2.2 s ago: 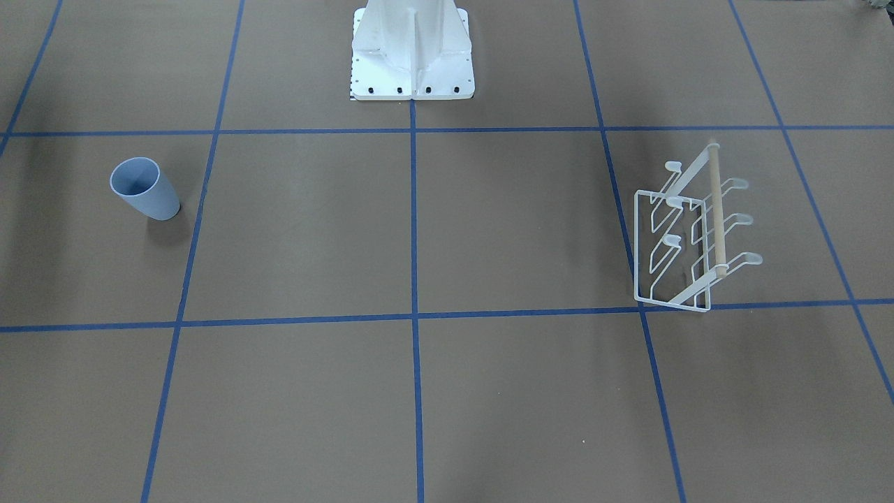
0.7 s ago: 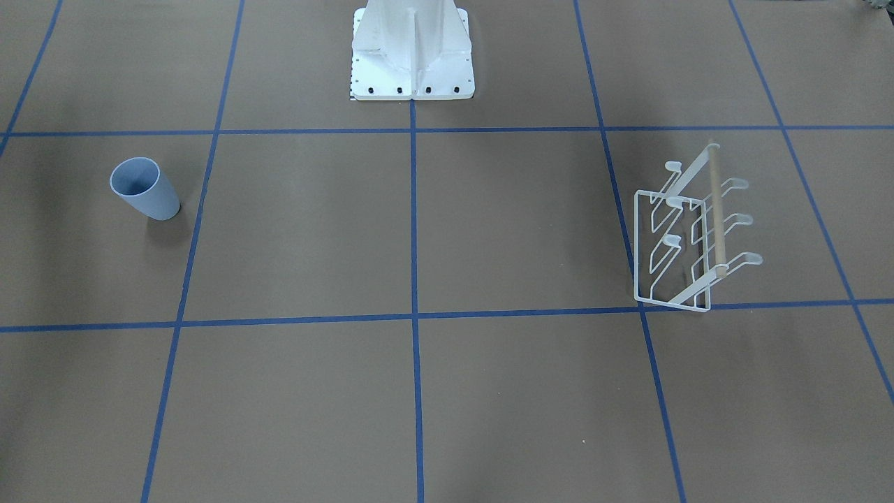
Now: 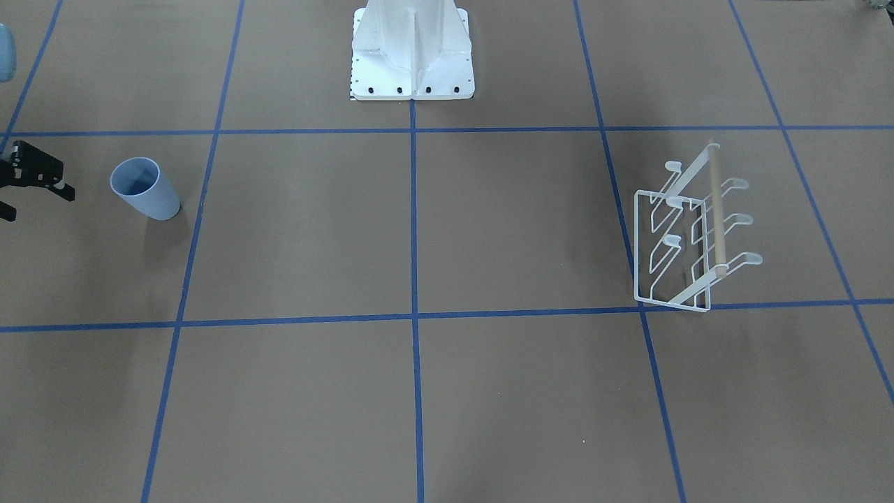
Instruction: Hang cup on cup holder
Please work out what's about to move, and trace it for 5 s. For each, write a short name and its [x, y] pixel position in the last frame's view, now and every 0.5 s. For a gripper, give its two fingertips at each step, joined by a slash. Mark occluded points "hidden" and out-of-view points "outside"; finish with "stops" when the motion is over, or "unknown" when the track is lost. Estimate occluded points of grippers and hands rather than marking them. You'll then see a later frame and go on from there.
light blue cup: [145, 189] [145, 189] [145, 189] [154, 188] [171, 188] [189, 186] [255, 147] [320, 108] hidden hidden hidden
robot's left gripper: outside outside outside outside outside outside [883, 227]/[831, 218] [780, 201]/[755, 181] [664, 140]/[660, 110] [563, 65]/[557, 19] [488, 15]/outside
robot's right gripper: [71, 205]/[17, 224] [113, 185]/[65, 208] [135, 183]/[90, 207] [142, 185]/[105, 204] [134, 194]/[128, 197] [164, 199]/[162, 200] [241, 187]/[239, 189] [313, 132]/[312, 134] [343, 59]/[343, 61] outside/[379, 0] outside

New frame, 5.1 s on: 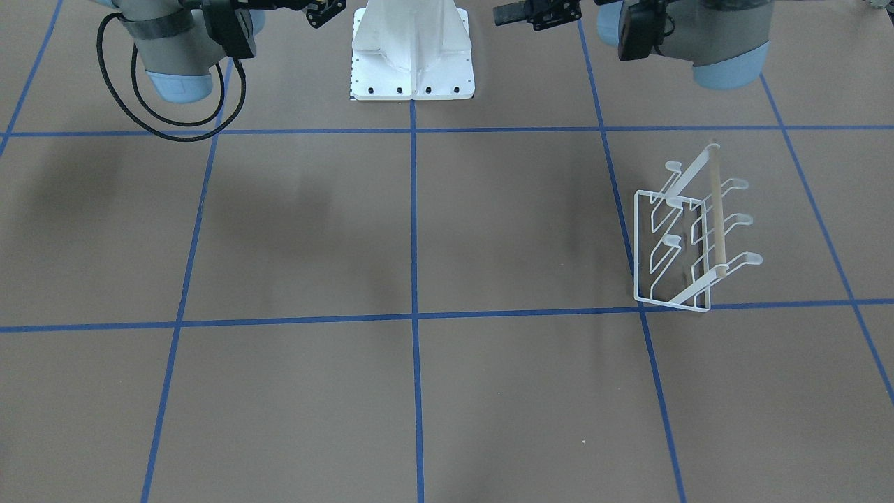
light blue cup: hidden hidden hidden hidden hidden hidden hidden hidden hidden [436, 33] [498, 104]
robot's left gripper: [481, 10]/outside outside outside outside outside outside outside outside outside [467, 22]/outside [522, 105]/[501, 81]
robot's right gripper: outside outside outside outside outside outside outside outside outside/[352, 27] [256, 70]/[259, 126] [157, 226]/[117, 269]

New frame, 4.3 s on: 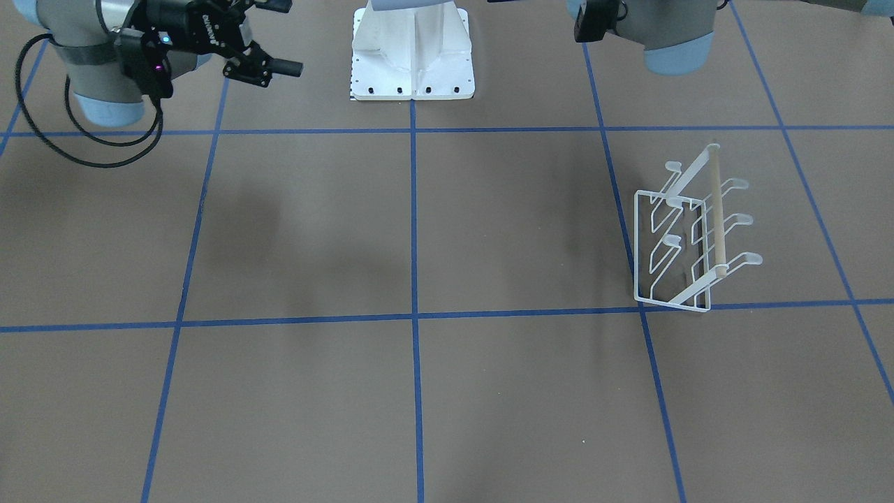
light blue cup: [408, 1] [470, 72] [533, 143] [594, 183] [650, 194] [675, 206] [694, 216] [690, 220] [685, 224] [679, 235] [663, 248]
robot's left gripper: outside [496, 71]/[481, 42] [558, 139]/[532, 119] [636, 176]/[598, 165] [695, 178]/[650, 171] [728, 189]/[678, 183] [731, 202]/[681, 197] [726, 207]/[678, 202] [720, 210]/[673, 206] [714, 221]/[668, 217] [722, 225]/[659, 218]
robot's right gripper: [299, 4]/[312, 65] [200, 160]/[184, 209] [98, 278]/[40, 311] outside outside outside outside stops

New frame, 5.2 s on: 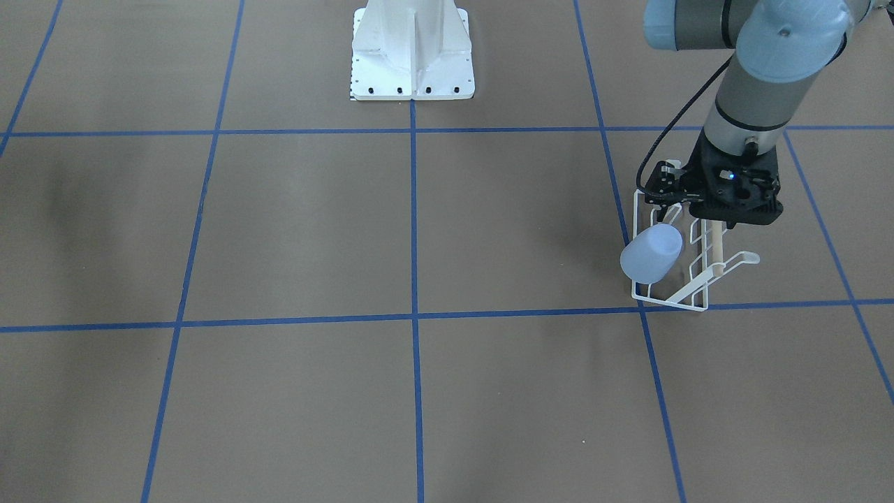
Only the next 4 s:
robot's left gripper: [733, 224]/[668, 218] [859, 217]/[790, 214] outside outside outside stops

